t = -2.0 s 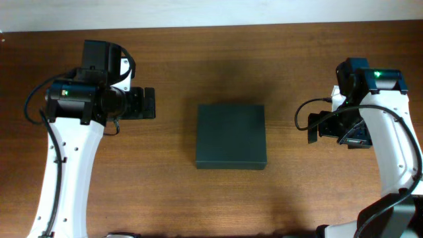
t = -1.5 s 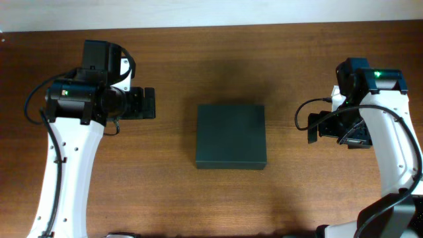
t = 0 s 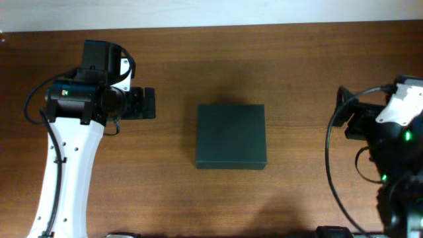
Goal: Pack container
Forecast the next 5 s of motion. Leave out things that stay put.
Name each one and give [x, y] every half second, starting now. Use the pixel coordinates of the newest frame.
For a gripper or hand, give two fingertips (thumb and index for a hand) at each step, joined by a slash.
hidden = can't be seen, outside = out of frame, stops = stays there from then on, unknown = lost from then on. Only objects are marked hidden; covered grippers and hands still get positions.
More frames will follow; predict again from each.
robot's right gripper: [341, 89]/[385, 94] [350, 103]/[398, 104] [345, 128]/[392, 127] [342, 134]/[388, 132] [324, 133]/[366, 129] [313, 134]/[351, 130] [307, 136]/[344, 132] [301, 140]/[335, 137] [298, 144]/[332, 141] stops

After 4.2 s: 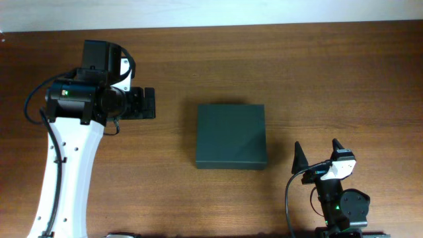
robot's left gripper: [113, 106]/[152, 105] [113, 106]/[152, 105] [113, 106]/[152, 105] [113, 109]/[151, 108] [95, 113]/[139, 112] [92, 141]/[136, 140] [107, 139]/[147, 142] [105, 134]/[145, 138] [106, 137]/[145, 140] [115, 142]/[151, 143] [118, 148]/[152, 147]

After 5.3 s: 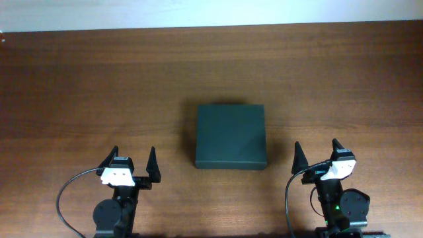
hand on the left: outside outside outside outside outside outside outside outside [202, 173]/[187, 171] [209, 170]/[193, 167] [212, 169]/[195, 167]

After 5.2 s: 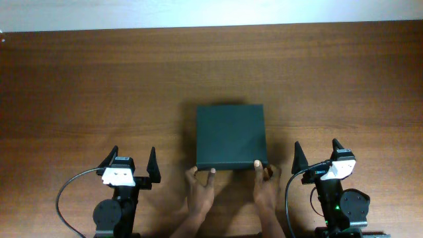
dark green box with hinged lid: [231, 138] [230, 141] [231, 145] [231, 137] [229, 111] stops
yellow and black screwdriver: hidden hidden hidden [235, 136] [235, 136] [235, 136] [235, 136] [235, 136] [219, 121] [221, 127] [220, 122]
hand on the left: [213, 170]/[196, 168] [210, 170]/[196, 172] [202, 167]/[196, 170] [187, 142]/[202, 146] [180, 187]/[175, 190] [181, 230]/[182, 224] [182, 233]/[178, 225] [180, 235]/[173, 234] outside outside outside
hand on the right: [257, 162]/[270, 166] [257, 164]/[271, 168] [260, 158]/[271, 165] [270, 125]/[279, 136] [257, 63]/[269, 60] [243, 60]/[248, 60] [219, 69]/[221, 58] [228, 134]/[223, 127] [223, 124]/[212, 114] [219, 131]/[212, 123] [217, 126]/[208, 118]

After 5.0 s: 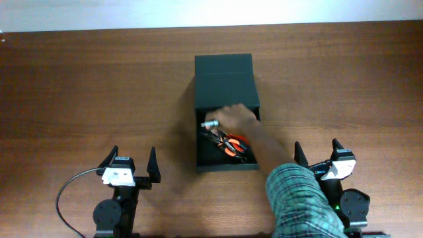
yellow and black screwdriver: [220, 122] [169, 126] [170, 137] [171, 138] [171, 124] [165, 116] [124, 145] [115, 115] [115, 106] [127, 124] [135, 134]
orange socket rail: [223, 126] hidden [168, 132] [168, 135] [166, 134] [165, 134] hidden hidden [165, 134] stops
hand on the left: outside outside outside outside outside outside [84, 147]/[125, 157] [94, 110]/[121, 127] [112, 99]/[121, 110] [133, 123]/[127, 116] [138, 132]/[130, 122]
hand on the right: [217, 126]/[208, 118] [165, 128]/[158, 123] [165, 142]/[159, 140] [168, 143]/[161, 140] [169, 129]/[163, 122] [163, 123]/[156, 112] [110, 155]/[89, 148] [117, 121]/[107, 105] [159, 114]/[153, 98] [220, 137]/[214, 125] [225, 140]/[223, 128]

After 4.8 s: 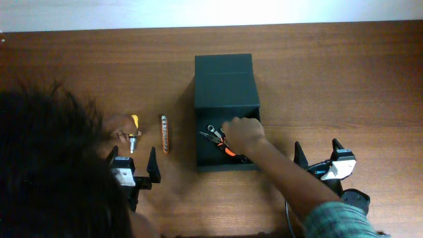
yellow and black screwdriver: [133, 132] [138, 136] [143, 139] [141, 137] [138, 135] stops
orange and black long-nose pliers: [227, 144] [227, 144] hidden [273, 110] [289, 97] [311, 101] [331, 121] [346, 138] stops
hand on the left: [139, 133]/[132, 124] [137, 131]/[127, 120] [139, 131]/[140, 122] [135, 133]/[145, 121] [133, 128]/[140, 115] outside outside outside outside outside outside
hand on the right: [227, 140]/[223, 127] [222, 140]/[222, 130] [222, 148]/[223, 131] [252, 132]/[258, 110] [282, 111]/[298, 87] [303, 116]/[319, 93] [325, 132]/[336, 114] [345, 145]/[351, 131] [286, 126]/[289, 106] [236, 130]/[236, 113] [227, 141]/[229, 129]

